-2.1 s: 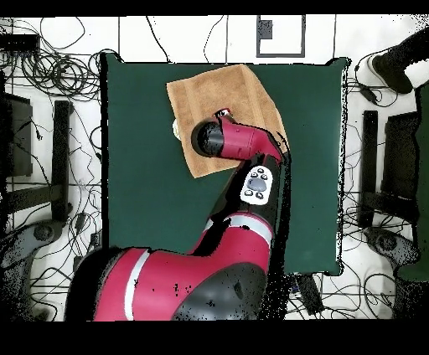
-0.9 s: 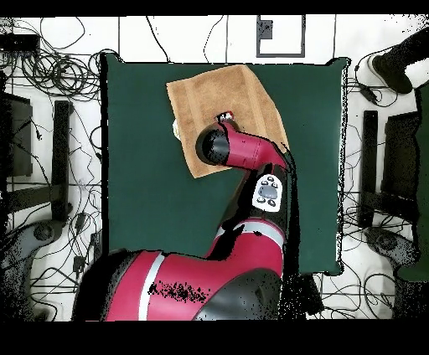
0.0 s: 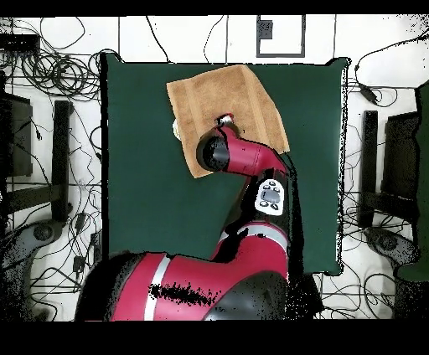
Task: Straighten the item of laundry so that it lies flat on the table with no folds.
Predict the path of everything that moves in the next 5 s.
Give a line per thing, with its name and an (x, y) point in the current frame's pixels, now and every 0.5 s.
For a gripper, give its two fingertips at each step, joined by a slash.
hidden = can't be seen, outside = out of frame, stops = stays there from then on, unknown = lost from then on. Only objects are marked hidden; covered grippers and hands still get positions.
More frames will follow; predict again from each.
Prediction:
tan towel: (226, 121) (226, 121) (226, 121) (226, 121) (226, 121) (228, 123) (235, 140) (236, 142) stops
robot gripper: (214, 134)/(228, 130) (216, 134)/(229, 130) (217, 133)/(230, 129) (218, 133)/(229, 129) (219, 132)/(226, 129) (223, 133)/(228, 131) (230, 150)/(235, 149) (231, 153)/(237, 152) (230, 155)/(237, 154) (219, 171)/(231, 172) (217, 177)/(230, 180)

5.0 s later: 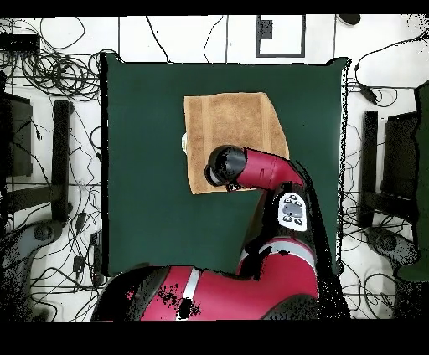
robot gripper: (217, 177)/(230, 180) (217, 179)/(231, 181) (221, 176)/(234, 176) (231, 147)/(245, 147) (235, 130)/(249, 130) (233, 129)/(246, 129) (231, 134)/(244, 134) (233, 137)/(247, 137) (231, 144)/(244, 144) stops

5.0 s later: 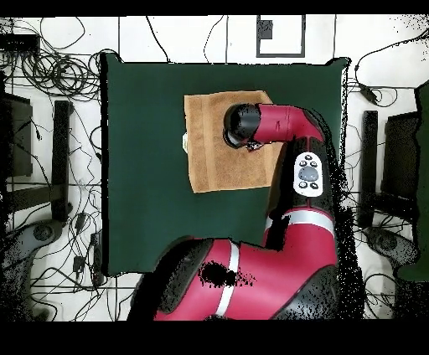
robot gripper: (229, 145)/(243, 145) (231, 145)/(245, 145) (230, 146)/(243, 147) (218, 154)/(231, 152) (205, 162)/(217, 159) (206, 158)/(219, 155) (209, 153)/(221, 149) (197, 157)/(209, 153) (185, 160)/(197, 155) (183, 155)/(194, 150) (187, 146)/(195, 141)

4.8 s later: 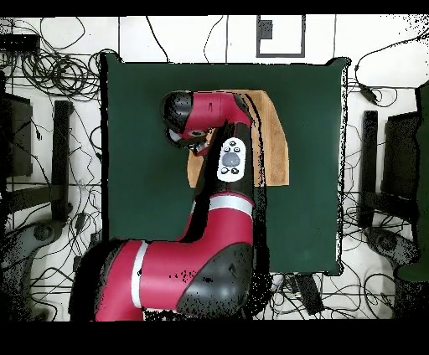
tan towel: (237, 141) (239, 135) (250, 120) (250, 117) (248, 117) stops
robot gripper: (184, 151)/(193, 146) (192, 137)/(197, 134) (215, 109)/(221, 107) (228, 113)/(234, 111) (221, 118)/(231, 116) (216, 117)/(228, 114) (214, 118)/(226, 116) (213, 121)/(226, 119) (213, 122)/(225, 120) (212, 121)/(224, 119) (208, 122)/(218, 120)

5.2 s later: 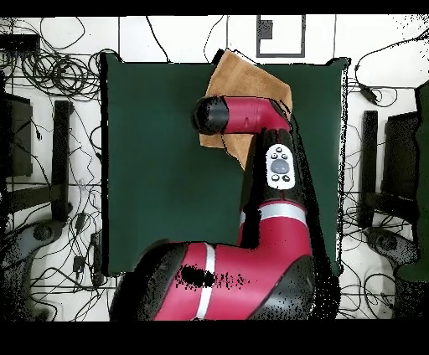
tan towel: (245, 115) (241, 119) (240, 120) (239, 121) (239, 122) (239, 122) (240, 121) (243, 117) (244, 116) (245, 115) (247, 112)
robot gripper: (205, 122)/(214, 120) (192, 126)/(201, 124) (189, 129)/(199, 127) (186, 133)/(196, 131) (181, 142)/(193, 140) (181, 147)/(193, 145) (184, 145)/(196, 143) (192, 141)/(203, 139) (194, 140)/(205, 138) (196, 137)/(207, 135) (196, 131)/(207, 129)

